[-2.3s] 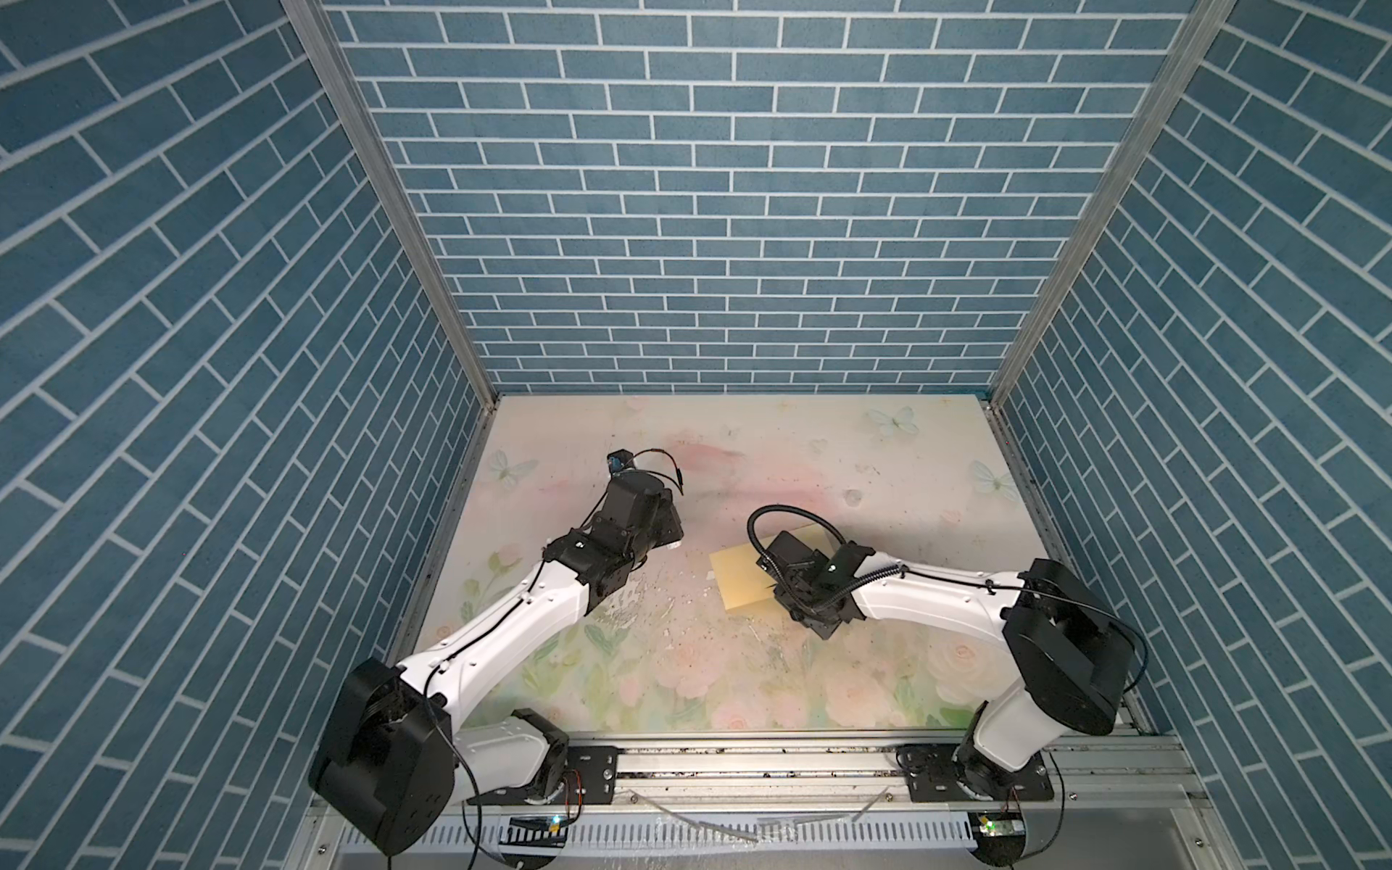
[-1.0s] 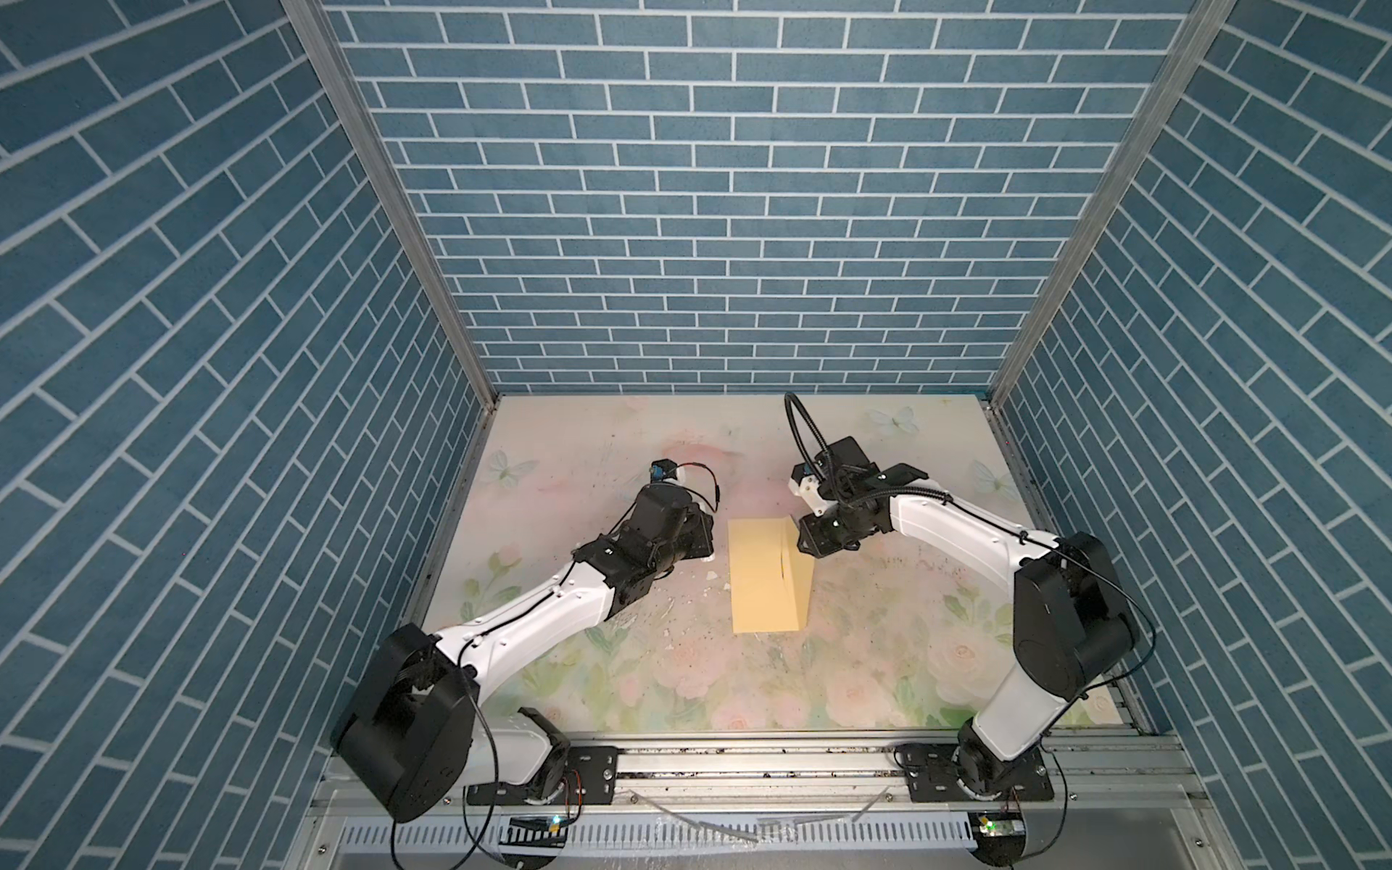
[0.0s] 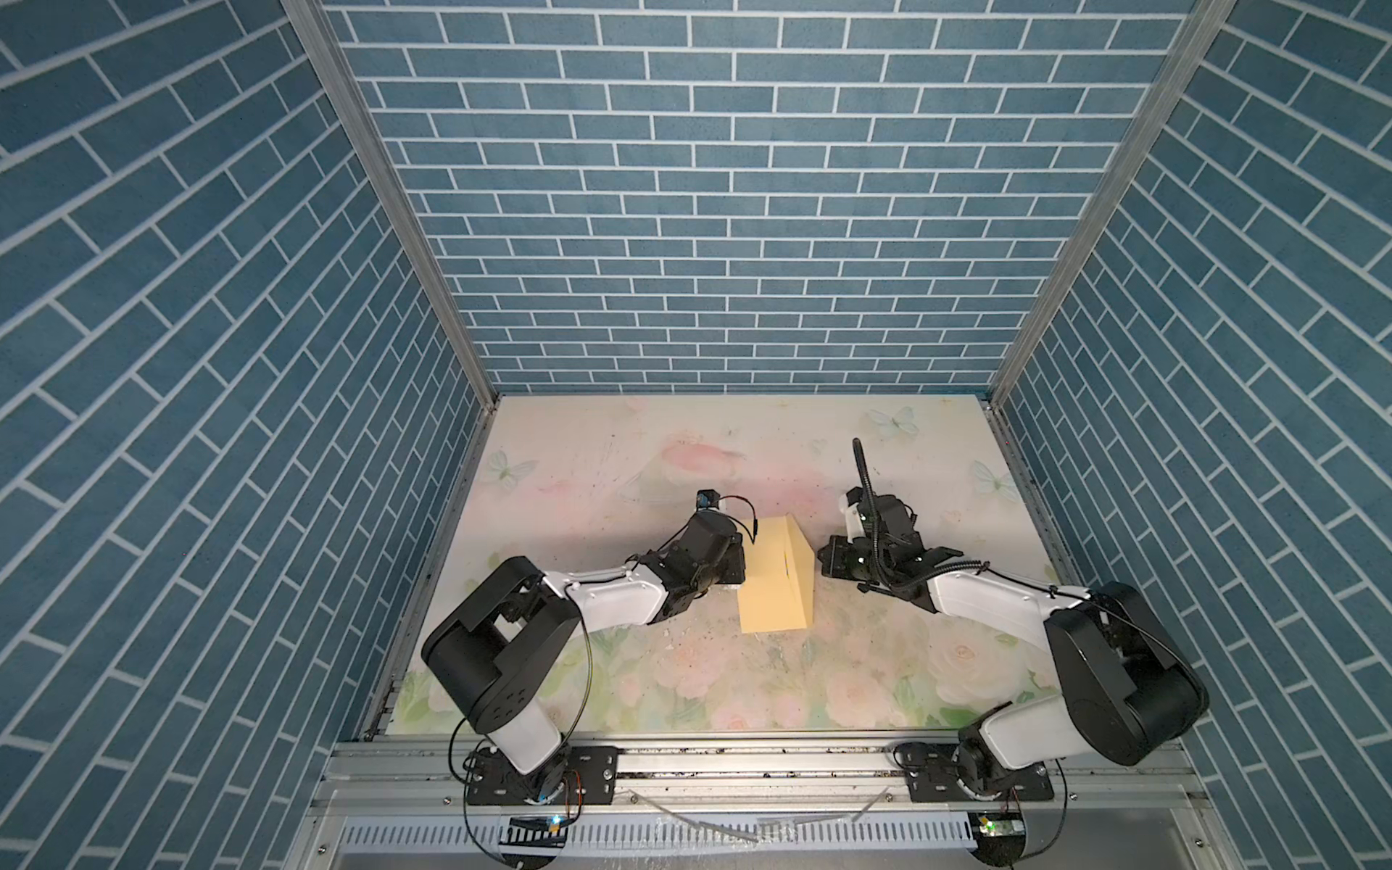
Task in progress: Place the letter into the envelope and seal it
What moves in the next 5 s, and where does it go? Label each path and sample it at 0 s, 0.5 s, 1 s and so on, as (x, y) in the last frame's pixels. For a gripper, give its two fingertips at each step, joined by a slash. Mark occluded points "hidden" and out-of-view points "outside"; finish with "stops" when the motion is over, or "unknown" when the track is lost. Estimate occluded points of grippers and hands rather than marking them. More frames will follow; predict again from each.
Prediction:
robot's right gripper: (817, 555)/(818, 555) (788, 565)/(789, 566) (773, 565)/(774, 566) (762, 564)/(763, 564) (762, 560)/(763, 560) (769, 553)/(770, 554) (765, 569)/(766, 569) (770, 572)/(771, 572) (773, 577)/(774, 577) (761, 565)/(762, 565) (777, 585)/(778, 585)

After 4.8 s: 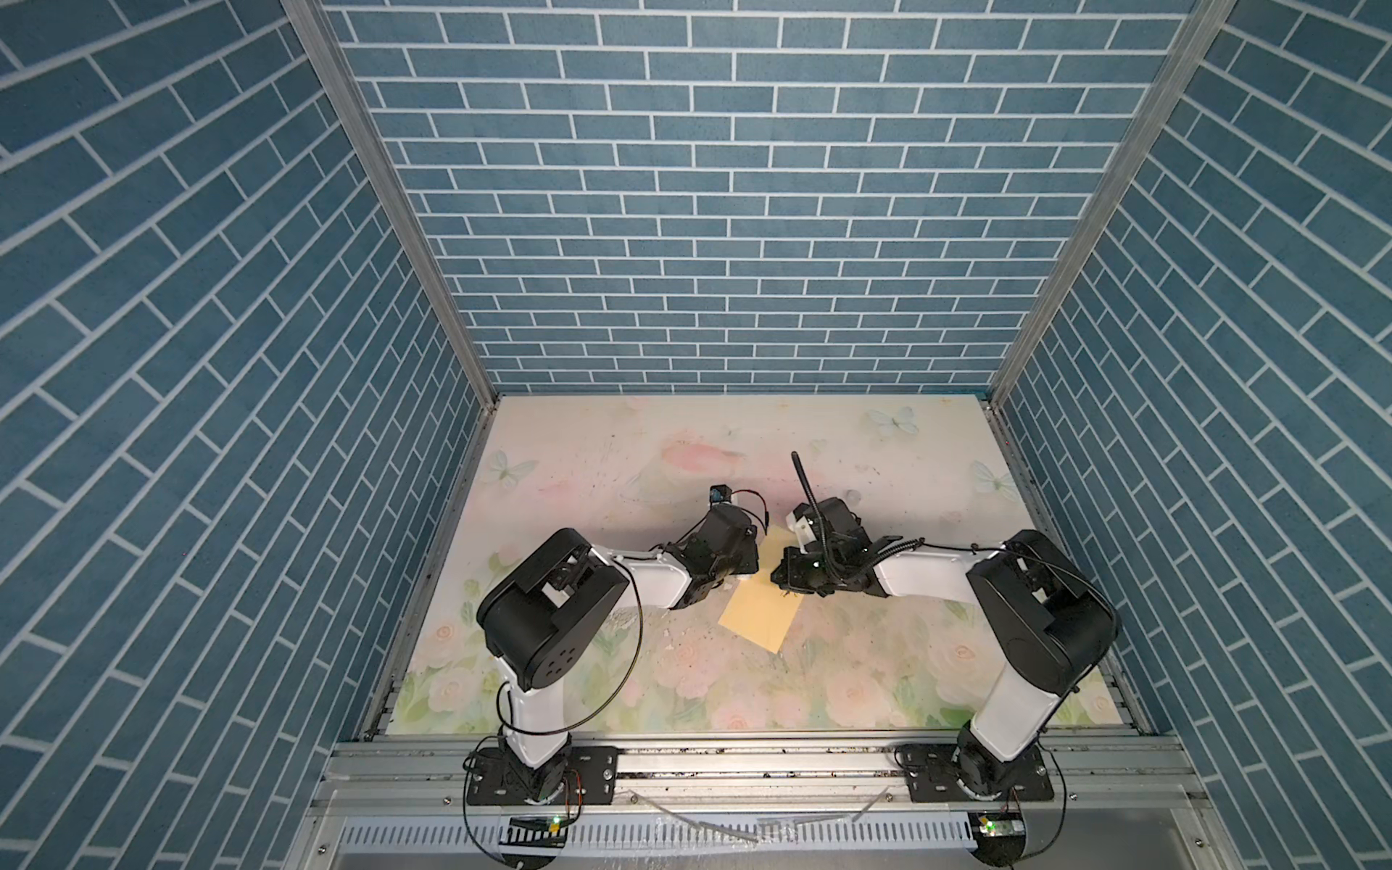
white glue stick: hidden hidden hidden hidden (724, 518) (731, 504) (736, 494) stops
robot's left gripper: (742, 543)/(752, 542) (739, 541)/(750, 541) (732, 510)/(744, 511) (723, 514)/(736, 515) (720, 512)/(732, 513) (722, 500)/(733, 500) (737, 481)/(746, 481) (736, 474)/(743, 474) (736, 473)/(743, 473) (735, 476)/(746, 477) (742, 482)/(750, 484)
robot's right gripper: (773, 579)/(774, 579) (775, 575)/(784, 577) (807, 574)/(843, 581) (801, 571)/(836, 582) (769, 539)/(799, 550) (773, 526)/(799, 530) (758, 526)/(768, 515) (738, 522)/(743, 515) (733, 510)/(735, 507) (735, 514)/(738, 510) (737, 521)/(741, 516)

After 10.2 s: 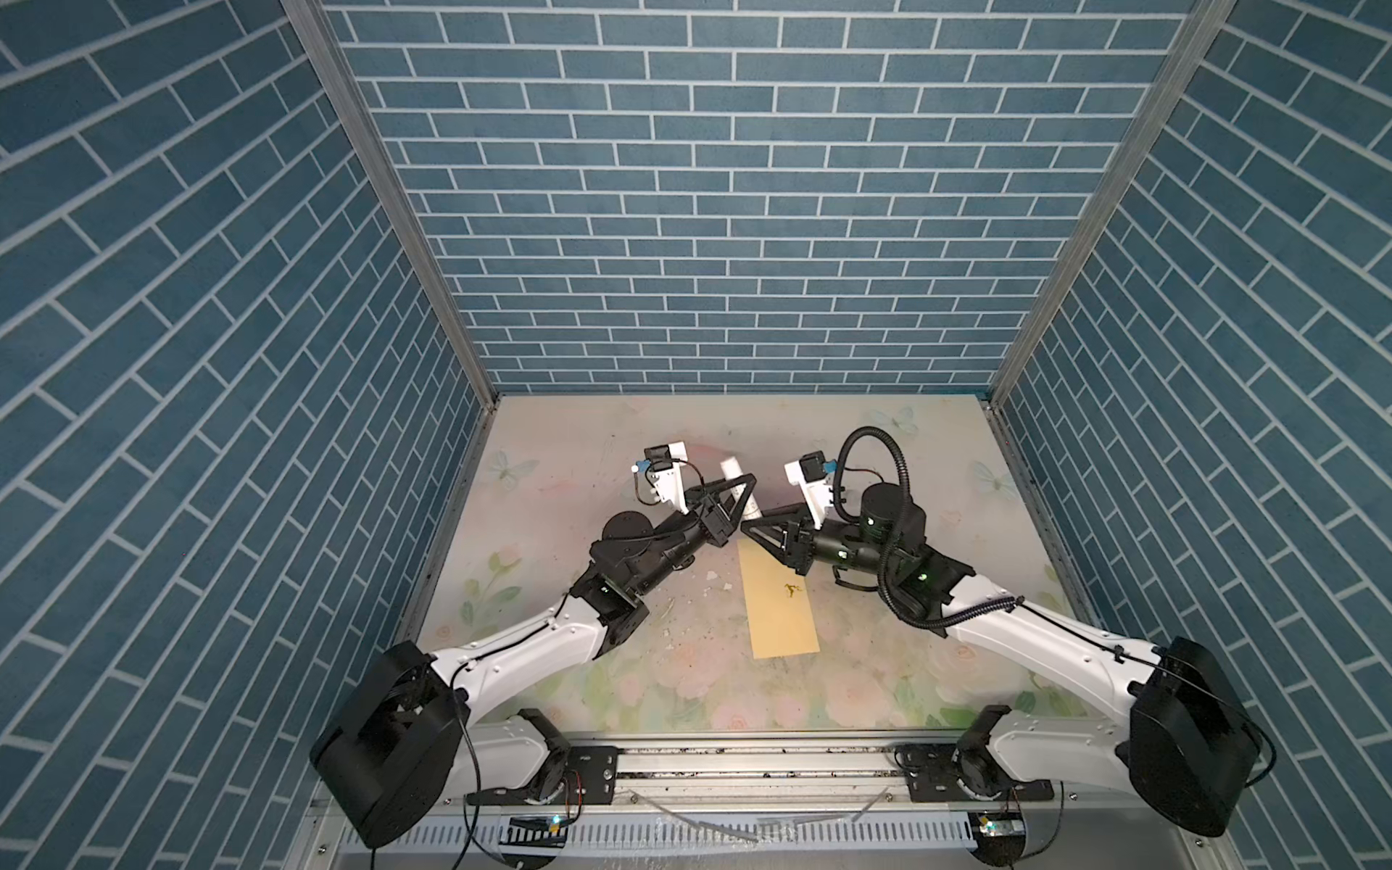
robot's right gripper: (741, 526)/(747, 520) (743, 520)/(751, 516) (742, 509)/(755, 502) (751, 512)/(789, 489) (760, 523)/(780, 504) (751, 521)/(758, 511) (751, 514)/(756, 509) (738, 506)/(751, 498) (735, 505)/(755, 491) (759, 522)/(781, 501) (748, 518)/(753, 513)

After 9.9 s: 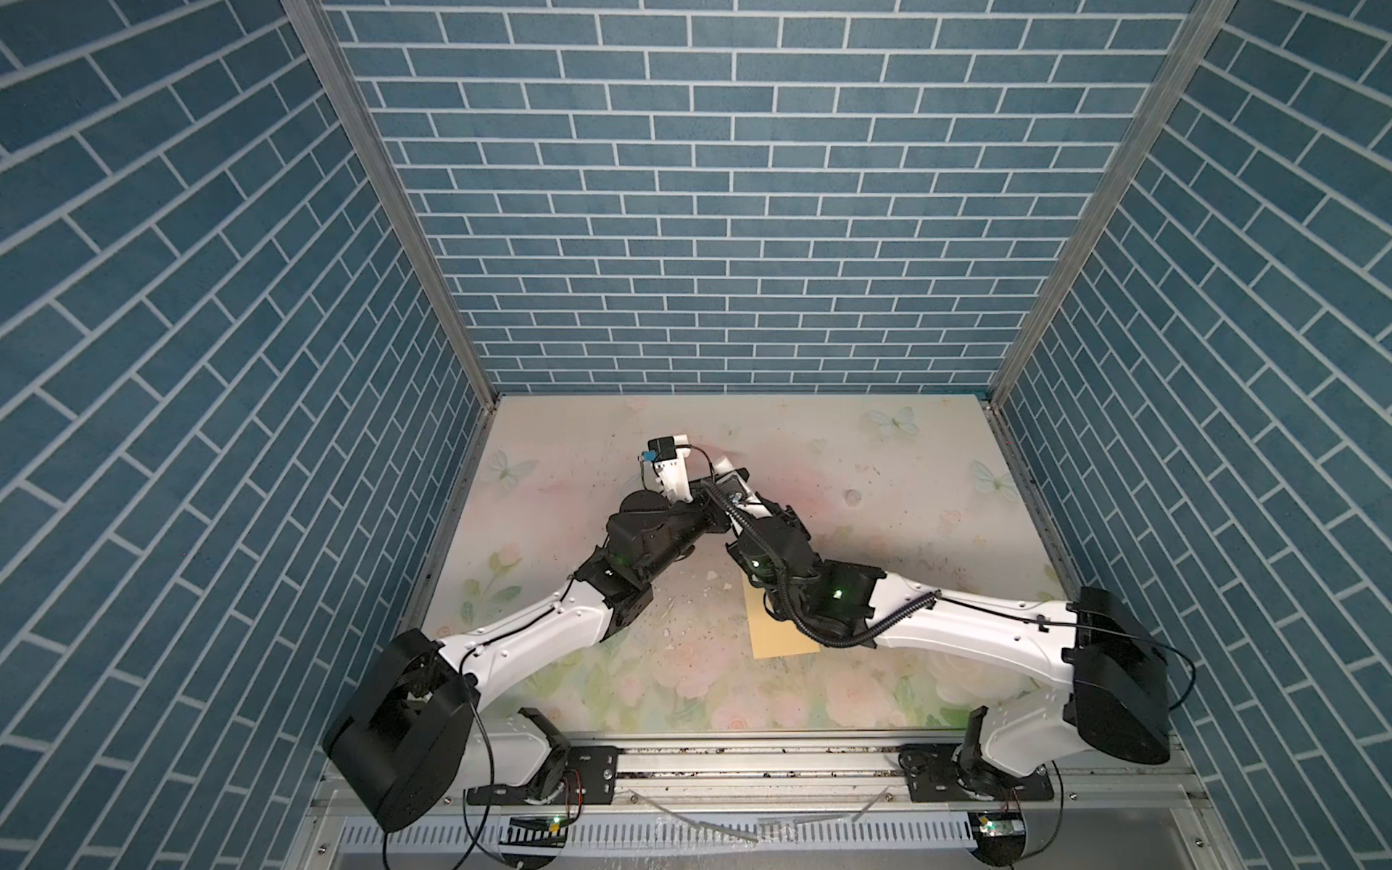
white glue stick: (735, 489) (751, 498) (762, 502) (763, 502) (746, 494) (759, 499) (762, 500) (755, 496) (748, 490) (744, 485) (790, 476)
robot's left gripper: (739, 475)/(748, 474) (759, 486)/(767, 488) (766, 490)/(774, 491) (767, 490)/(774, 492) (753, 481)/(762, 482) (759, 485)/(767, 486) (764, 489)/(772, 490) (763, 490)/(771, 491) (756, 485)/(765, 485) (750, 474)/(759, 474) (758, 482)/(782, 492)
robot's right gripper: (744, 502)/(757, 494) (757, 524)/(778, 503) (757, 527)/(765, 515) (758, 526)/(761, 519) (745, 509)/(759, 501) (751, 512)/(785, 490) (765, 530)/(778, 516) (761, 528)/(767, 522) (755, 517)/(766, 510) (754, 502)/(766, 496) (782, 499)/(794, 494)

